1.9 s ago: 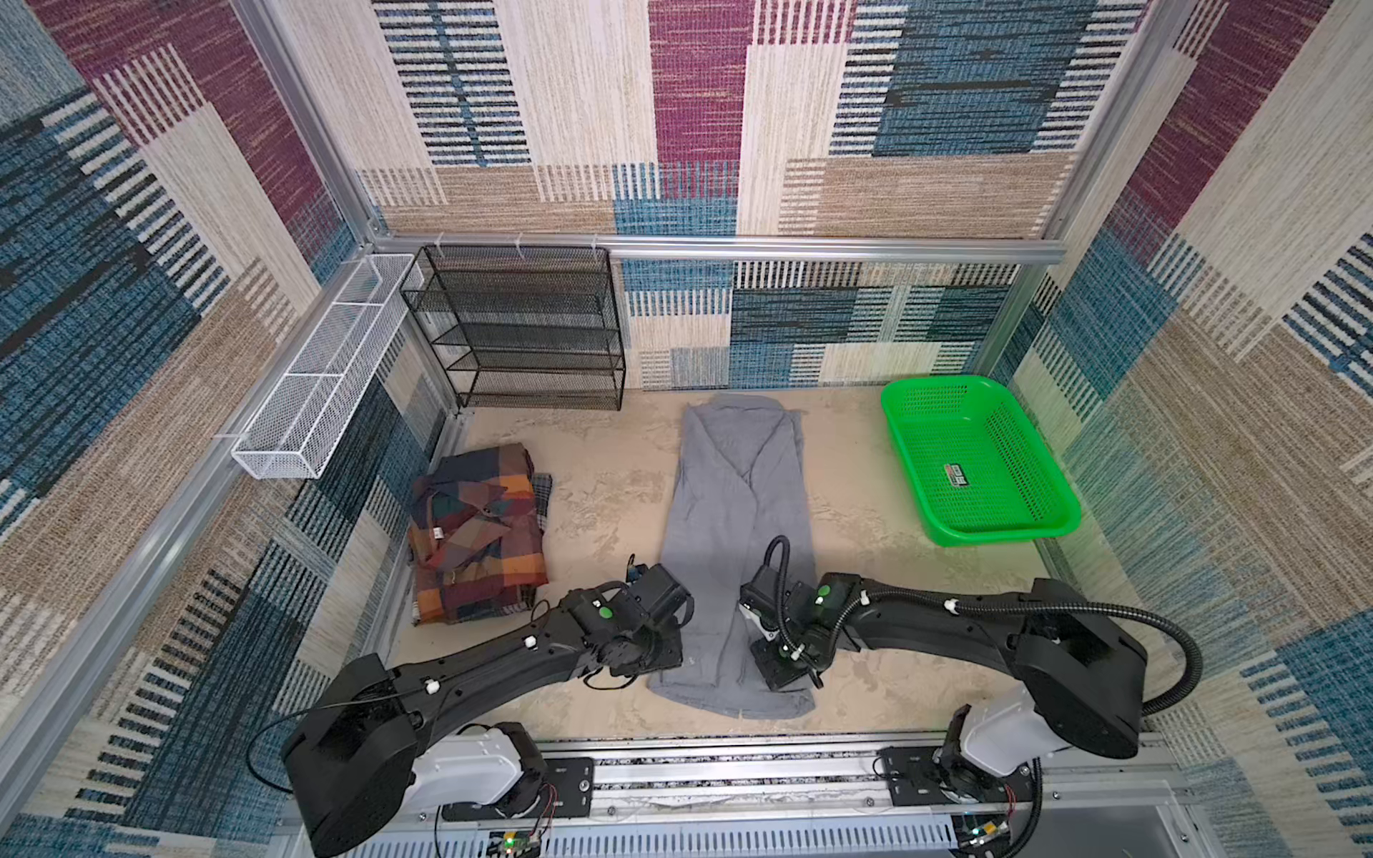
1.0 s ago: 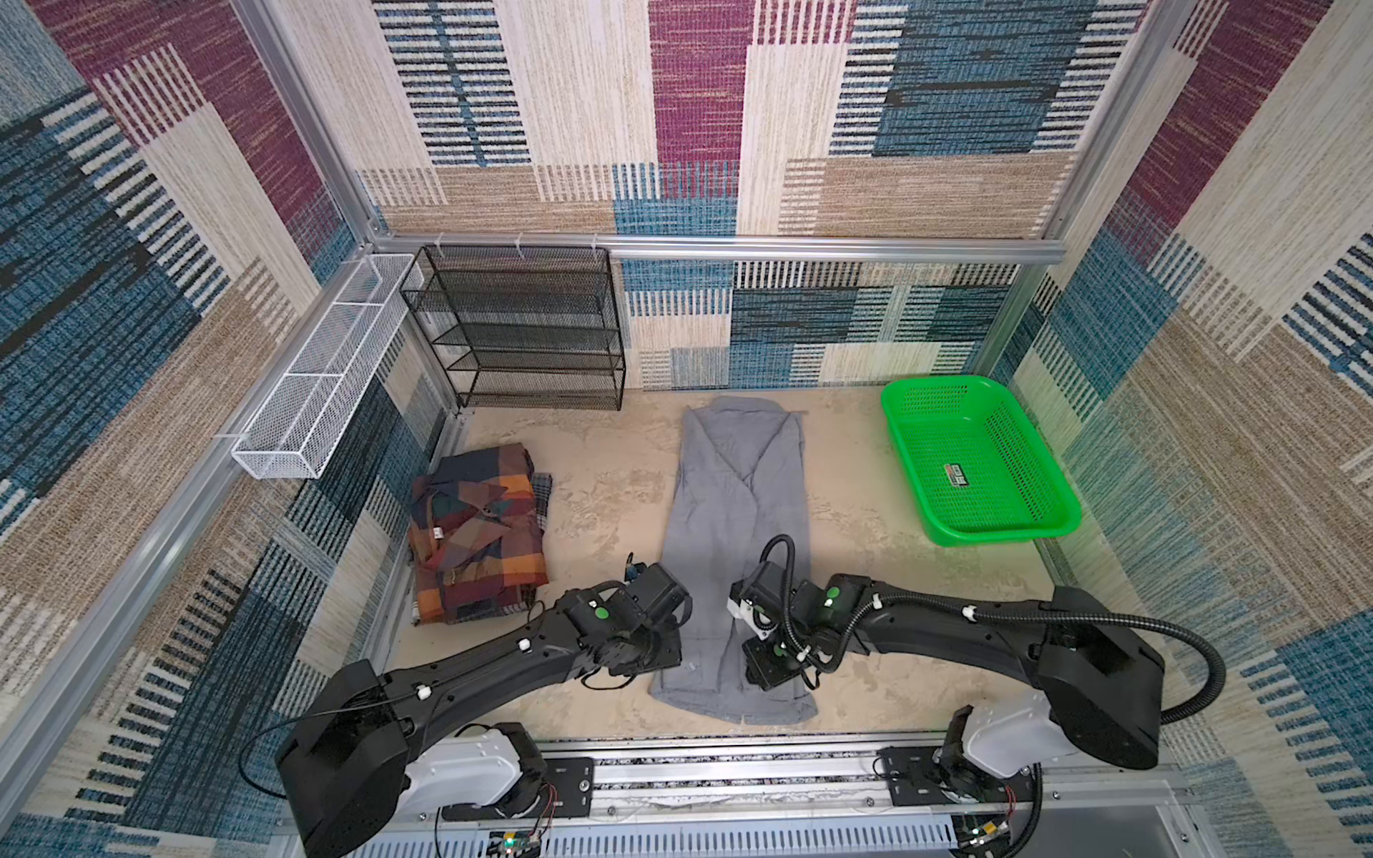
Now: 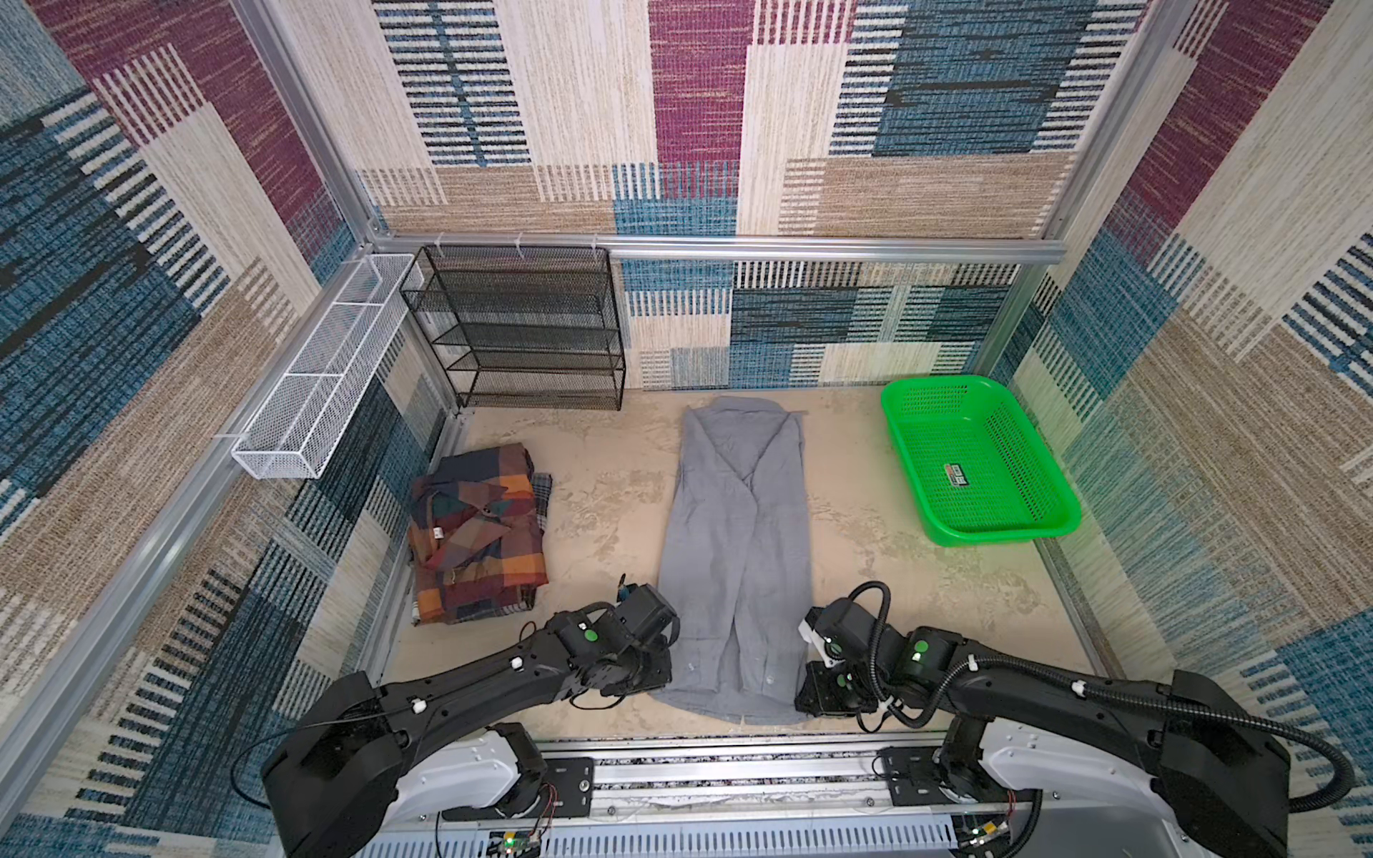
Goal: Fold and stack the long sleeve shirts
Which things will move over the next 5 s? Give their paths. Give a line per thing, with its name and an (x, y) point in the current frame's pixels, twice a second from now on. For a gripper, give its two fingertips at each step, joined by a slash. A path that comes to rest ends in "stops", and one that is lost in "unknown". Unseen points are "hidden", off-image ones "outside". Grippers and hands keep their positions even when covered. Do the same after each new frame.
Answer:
grey long sleeve shirt: (734, 564) (734, 564) (734, 564) (734, 564) (734, 564) (732, 564) (732, 559) (732, 546) (733, 534) (734, 523) (736, 513)
robot's left gripper: (652, 675)/(665, 672) (637, 661)/(672, 652) (643, 687)/(680, 675) (666, 689)/(696, 677) (674, 690)/(686, 684) (679, 690)/(681, 689) (688, 678)/(690, 676) (696, 645)/(698, 643) (693, 613)/(695, 611) (690, 592)/(692, 590) (699, 568)/(700, 565)
robot's right gripper: (796, 708)/(801, 708) (780, 686)/(819, 694) (789, 686)/(823, 702) (784, 690)/(806, 705) (784, 690)/(796, 698) (785, 687)/(786, 688) (789, 677)/(790, 678) (782, 638)/(783, 638) (786, 606)/(788, 607) (791, 580)/(792, 581) (789, 563)/(790, 563)

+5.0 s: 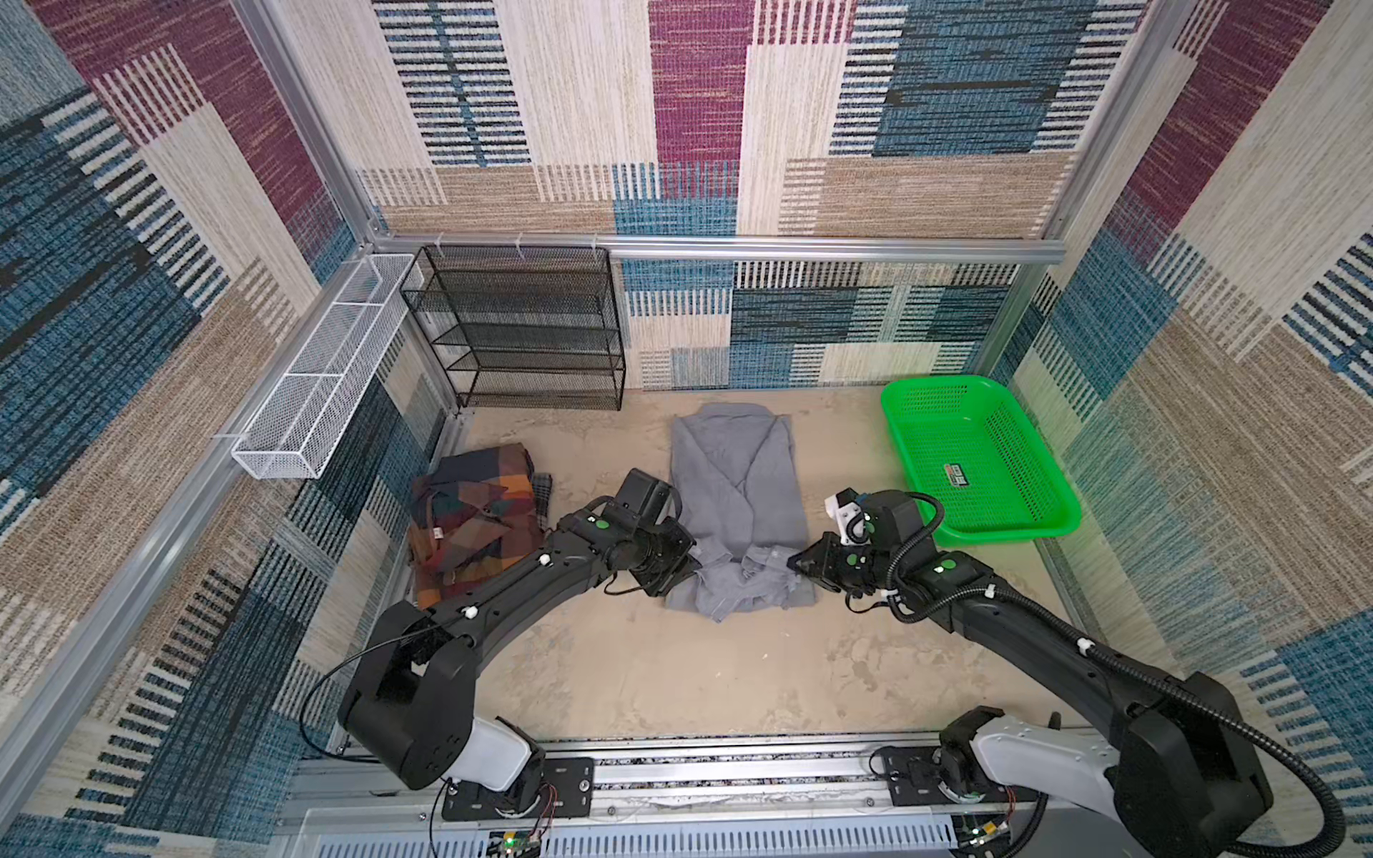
robot's left gripper: (699, 568)/(700, 565) (696, 548)/(699, 544) (688, 535)/(700, 519) (673, 471)/(685, 454) (641, 552)/(646, 547) (637, 568)/(639, 567) (652, 560)/(653, 560) (668, 553)/(669, 552) (658, 574)/(659, 573) (653, 577)/(655, 576) (631, 582)/(645, 572)
robot's right gripper: (789, 563)/(790, 563) (791, 551)/(792, 551) (775, 520)/(794, 532) (775, 480)/(797, 494) (707, 518)/(731, 518) (664, 538)/(688, 536) (674, 542)/(677, 542) (666, 545)/(685, 543) (668, 550)/(669, 550) (652, 534)/(653, 534) (645, 524)/(646, 524)

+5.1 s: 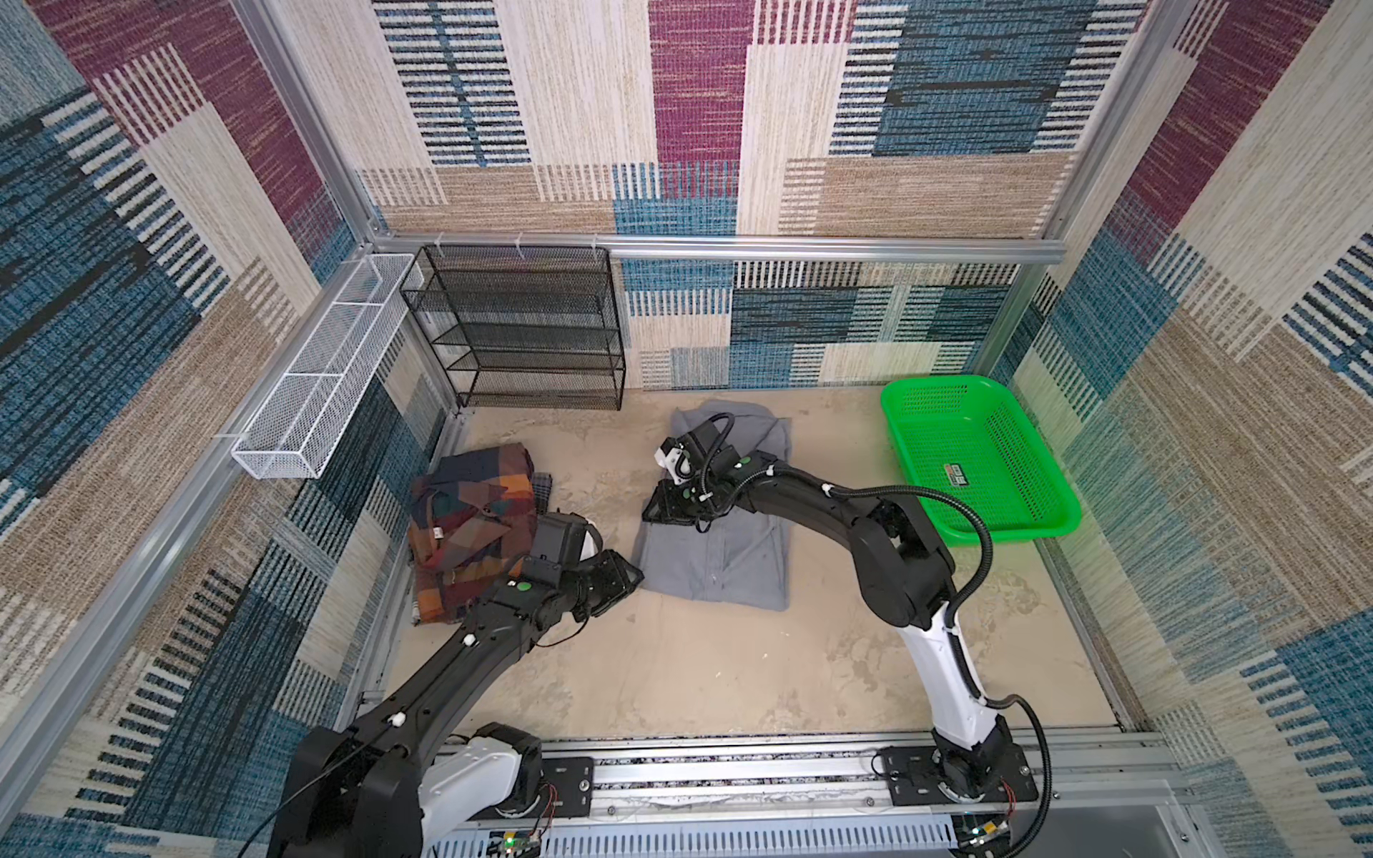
grey long sleeve shirt: (719, 508) (719, 508) (719, 508) (719, 508) (719, 508) (720, 507) (722, 513) (728, 544) stops
robot's left gripper: (627, 586)/(642, 575) (640, 563)/(656, 553) (653, 545)/(667, 536) (638, 549)/(657, 537) (625, 578)/(648, 564) (643, 572)/(664, 559) (663, 580)/(670, 576) (678, 624)/(680, 623) (645, 606)/(666, 595) (583, 575)/(611, 562) (527, 575)/(562, 561)
robot's right gripper: (643, 516)/(654, 517) (727, 502)/(748, 506) (757, 529)/(773, 537) (767, 513)/(796, 523) (773, 574)/(807, 587) (753, 575)/(783, 588) (757, 579)/(768, 585) (779, 610)/(807, 621) (742, 621)/(789, 604) (728, 691)/(764, 639) (736, 680)/(754, 623)

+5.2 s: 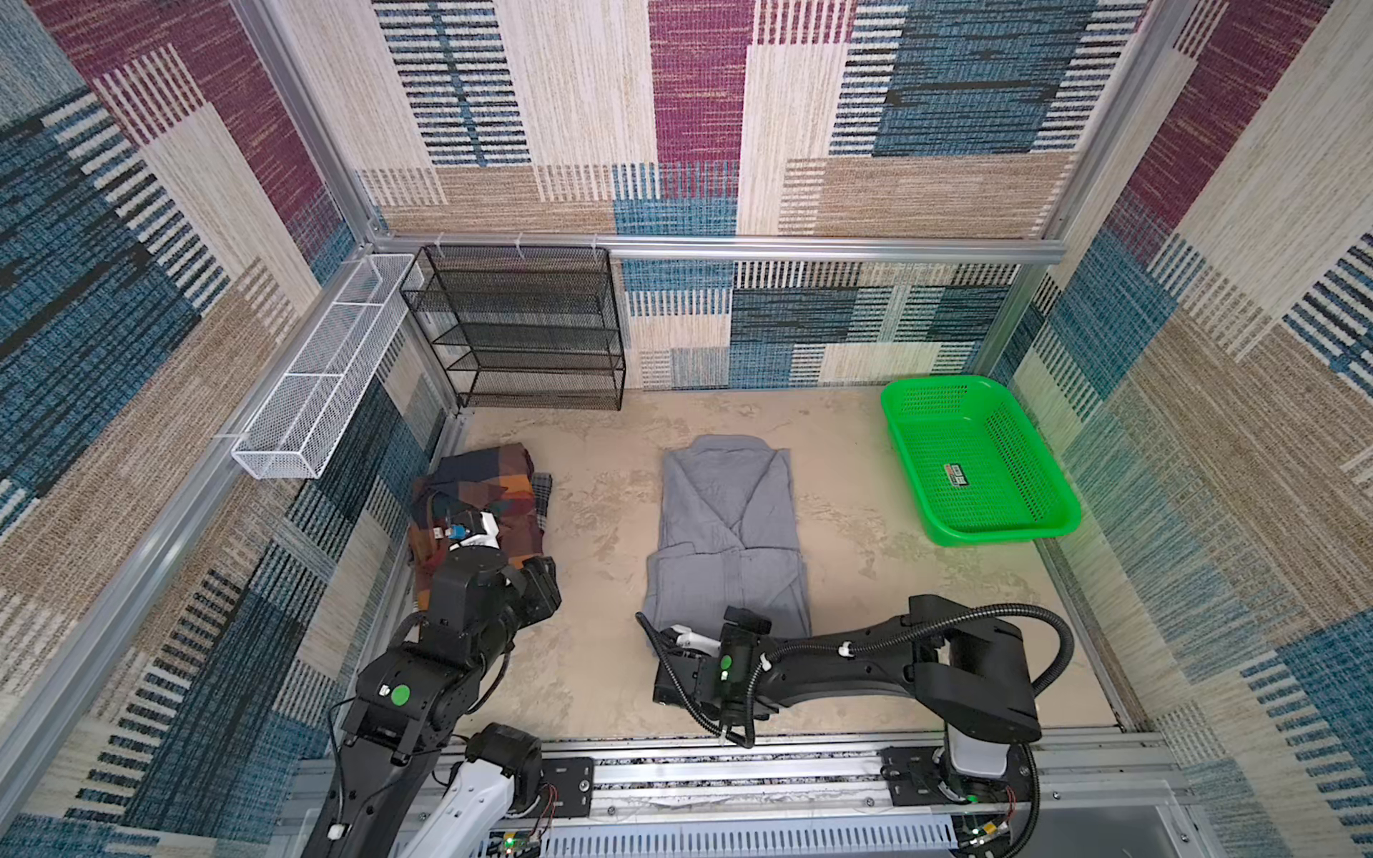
grey long sleeve shirt: (729, 551) (728, 554) (714, 574) (687, 592) (658, 590) (632, 602) (618, 621) (617, 623) (616, 623) (616, 620) (614, 602)
robot's left gripper: (517, 576)/(552, 561) (504, 577)/(541, 563) (487, 576)/(527, 562) (464, 586)/(505, 573) (455, 594)/(497, 581) (455, 600)/(497, 586) (455, 608)/(496, 594) (457, 609)/(498, 594) (461, 610)/(501, 595) (465, 612)/(505, 595) (472, 616)/(511, 599)
robot's right gripper: (735, 666)/(748, 614) (737, 642)/(740, 629) (714, 662)/(715, 659) (662, 677)/(663, 674) (626, 623)/(627, 620) (591, 619)/(592, 617) (595, 628)/(595, 627) (614, 622)/(614, 623) (628, 608)/(627, 608) (638, 590)/(638, 590) (632, 580)/(632, 580)

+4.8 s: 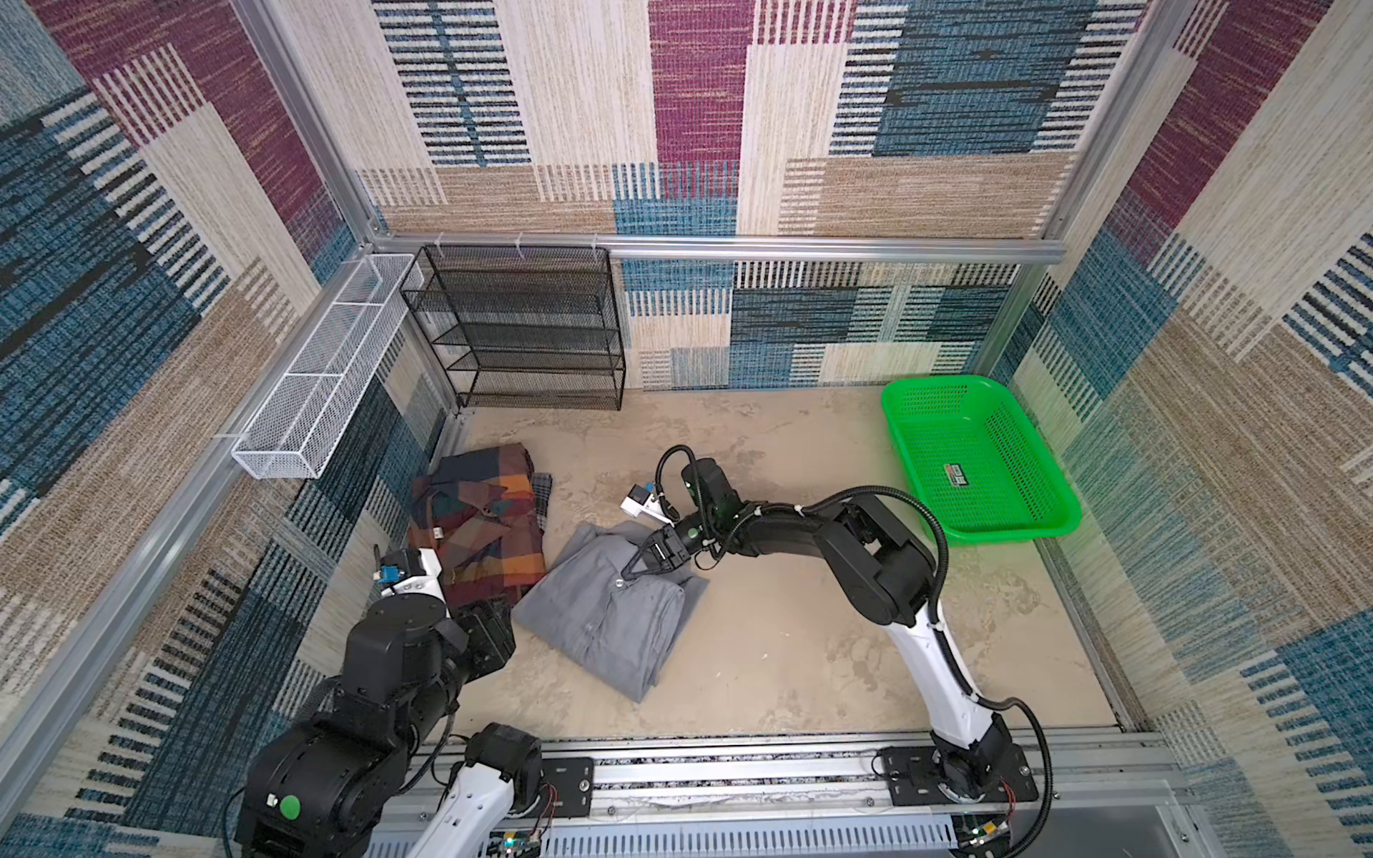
grey long sleeve shirt: (614, 605) (614, 596) (614, 594) (614, 594) (614, 594) (631, 599) (638, 602) (637, 603) (639, 601) (636, 599) (648, 598)
robot's left gripper: (469, 615)/(508, 598) (475, 617)/(513, 601) (476, 618)/(515, 602) (484, 616)/(522, 599) (486, 605)/(524, 588) (518, 615)/(551, 599) (561, 610)/(590, 595) (538, 572)/(573, 559) (545, 590)/(578, 577) (520, 571)/(558, 558) (523, 574)/(560, 560)
robot's right gripper: (625, 575)/(625, 575) (632, 570)/(634, 569) (640, 541)/(648, 535) (649, 499)/(662, 489) (614, 617)/(625, 608) (656, 616)/(666, 610) (704, 605)/(718, 595) (679, 641)/(696, 640) (724, 589)/(738, 591) (651, 624)/(665, 622) (665, 633)/(678, 630)

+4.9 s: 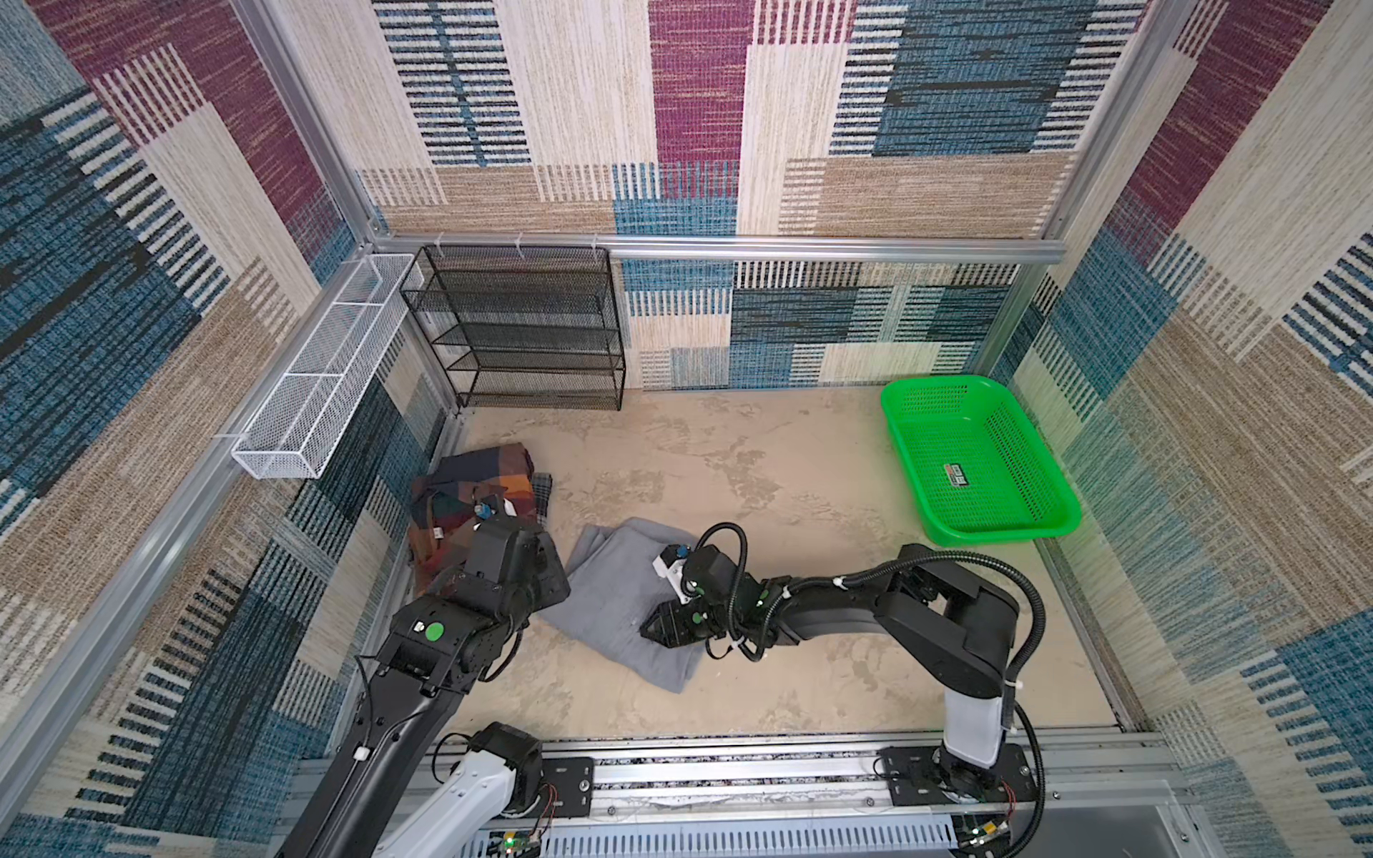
grey long sleeve shirt: (633, 598) (710, 597) (741, 596) (742, 596) (741, 596) (740, 595) (733, 589) (721, 580) (703, 572) (675, 566) (648, 562)
robot's left gripper: (520, 574)/(557, 560) (544, 582)/(578, 568) (609, 543)/(641, 534) (686, 513)/(716, 511) (696, 542)/(722, 541) (703, 553)/(721, 552) (709, 553)/(711, 553) (690, 537)/(691, 537) (656, 546)/(658, 546) (627, 558)/(630, 557) (586, 576)/(613, 566)
robot's right gripper: (648, 633)/(661, 630) (742, 627)/(756, 624) (787, 605)/(821, 608) (805, 628)/(838, 637) (793, 626)/(820, 634) (788, 623)/(812, 629) (788, 619)/(795, 621) (783, 597)/(785, 597) (758, 570)/(760, 570) (729, 563)/(730, 563) (700, 557)/(702, 557)

